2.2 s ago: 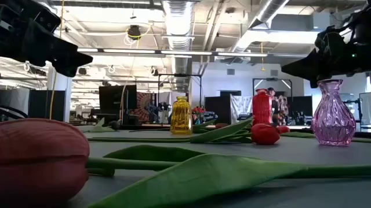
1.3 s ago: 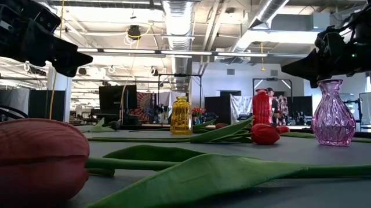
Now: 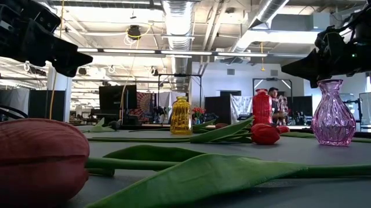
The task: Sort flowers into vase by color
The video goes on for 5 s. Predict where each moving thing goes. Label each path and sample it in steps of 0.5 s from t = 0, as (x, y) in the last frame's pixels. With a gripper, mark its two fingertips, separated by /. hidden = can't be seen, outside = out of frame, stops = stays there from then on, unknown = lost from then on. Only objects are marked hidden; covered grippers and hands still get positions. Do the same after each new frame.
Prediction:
dark red tulip: (208, 136) (208, 136) (208, 136) (208, 136) (208, 136) (208, 136) (208, 136) (208, 136) (211, 135) (213, 117) (206, 74)
robot's left gripper: (91, 60)/(77, 51) (96, 45)/(85, 29) (101, 45)/(94, 30) (139, 28)/(137, 17) (203, 46)/(205, 43) (194, 102)/(194, 101) (188, 115)/(187, 116) (176, 136)/(174, 138) (172, 147)/(172, 147) (186, 123)/(186, 123) (189, 73)/(189, 73)
robot's right gripper: (283, 71)/(282, 72) (282, 70)/(282, 71) (282, 63)/(282, 64) (278, 43)/(277, 46) (273, 45)/(271, 48) (253, 42)/(251, 44) (243, 54)/(241, 55) (243, 54)/(241, 55) (243, 55)/(242, 56) (245, 57)/(243, 59) (247, 62)/(245, 63)

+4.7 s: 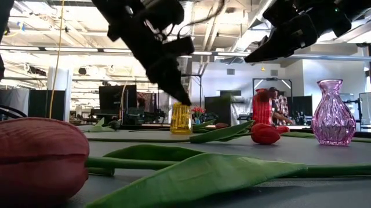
dark red tulip: (213, 102) (201, 55) (180, 24) (180, 36) (187, 37) (191, 42) (195, 57) (198, 63) (195, 68) (186, 67) (196, 74)
robot's left gripper: (190, 104)/(190, 104) (186, 61)/(186, 61) (180, 33)/(180, 33) (181, 43)/(181, 43) (188, 47)/(188, 47) (190, 53)/(190, 53) (195, 65)/(195, 65) (198, 74)/(198, 74) (190, 82)/(190, 82) (178, 92)/(180, 90) (150, 91)/(153, 87)

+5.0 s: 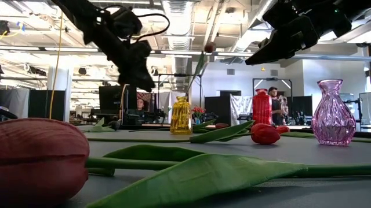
dark red tulip: (192, 127) (192, 127) (192, 127) (192, 127) (192, 127) (192, 127) (192, 127) (186, 115) (177, 70) (166, 27) (176, 28)
robot's left gripper: (150, 91)/(153, 87) (133, 92)/(135, 88) (142, 106)/(142, 102) (152, 104)/(154, 104) (157, 118)/(158, 119) (153, 133)/(153, 134) (151, 133)/(151, 133) (152, 119)/(152, 119) (164, 73)/(164, 73) (163, 48)/(163, 48) (178, 51)/(178, 51)

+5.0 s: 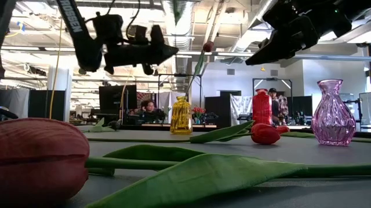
dark red tulip: (176, 28) (185, 43) (190, 55) (194, 64) (196, 68) stops
robot's left gripper: (178, 51)/(178, 51) (185, 69)/(185, 69) (186, 81)/(186, 81) (186, 90)/(186, 90) (186, 90)/(187, 90) (186, 91)/(187, 89) (183, 84)/(184, 82) (186, 78)/(188, 77) (187, 71)/(189, 69) (187, 73)/(193, 68) (192, 78)/(198, 73)

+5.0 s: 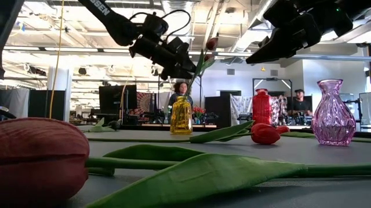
dark red tulip: (195, 77) (195, 77) (196, 76) (197, 74) (193, 72) (189, 72) (186, 79) (185, 83) stops
robot's left gripper: (192, 78)/(198, 73) (193, 78)/(197, 76) (195, 76)/(195, 76) (196, 75)/(196, 74) (189, 68)/(189, 68) (186, 72)/(186, 72) (180, 82)/(183, 79) (166, 64)/(168, 59) (171, 48)/(168, 41) (166, 22)/(157, 12) (161, 9)/outside
robot's right gripper: (248, 60)/(246, 62) (248, 61)/(246, 62) (248, 61)/(246, 62) (249, 63)/(247, 65) (251, 66)/(249, 67) (251, 65)/(249, 67) (251, 66)/(249, 67) (249, 56)/(247, 58) (276, 12)/(272, 19) (362, 4)/(349, 20) outside

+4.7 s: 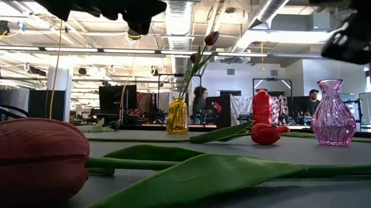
dark red tulip: (165, 168) (165, 168) (165, 168) (165, 168) (165, 168) (163, 167) (158, 166) (202, 44) (313, 22) (262, 15) (211, 8)
robot's left gripper: (165, 5)/outside (162, 18)/(152, 7) (153, 31)/(139, 19) (135, 14)/outside (136, 20)/(116, 5) (135, 21)/(115, 6) (135, 21)/(116, 7) (135, 22)/(115, 8) (157, 19)/(144, 9) outside outside
robot's right gripper: outside outside outside/(369, 107) outside/(334, 107) outside/(322, 162) outside/(340, 169) (345, 160)/(343, 160) (310, 62)/(309, 63) outside outside outside

